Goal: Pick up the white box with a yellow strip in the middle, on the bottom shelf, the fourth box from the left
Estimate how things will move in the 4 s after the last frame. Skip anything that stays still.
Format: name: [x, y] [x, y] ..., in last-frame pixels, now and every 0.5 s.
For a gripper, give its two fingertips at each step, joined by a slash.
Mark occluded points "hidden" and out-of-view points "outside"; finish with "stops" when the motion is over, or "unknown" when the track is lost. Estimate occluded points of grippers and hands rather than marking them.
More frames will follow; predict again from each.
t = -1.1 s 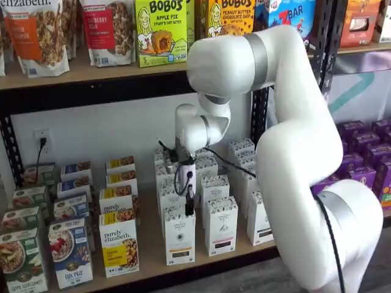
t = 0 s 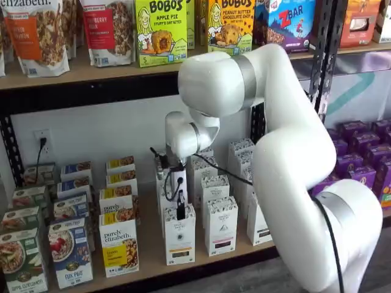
white box with yellow strip: [180, 235] [180, 235] [180, 235] [180, 235] [180, 235] [181, 235] [182, 235] [186, 235] [189, 236]
gripper: [181, 216]/[175, 199] [182, 220]/[177, 203] [182, 224]/[177, 207] [181, 228]/[176, 210] [180, 229]/[176, 215] [180, 229]/[176, 217] [182, 227]/[179, 217] [185, 228]/[181, 217] [190, 228]/[186, 216]

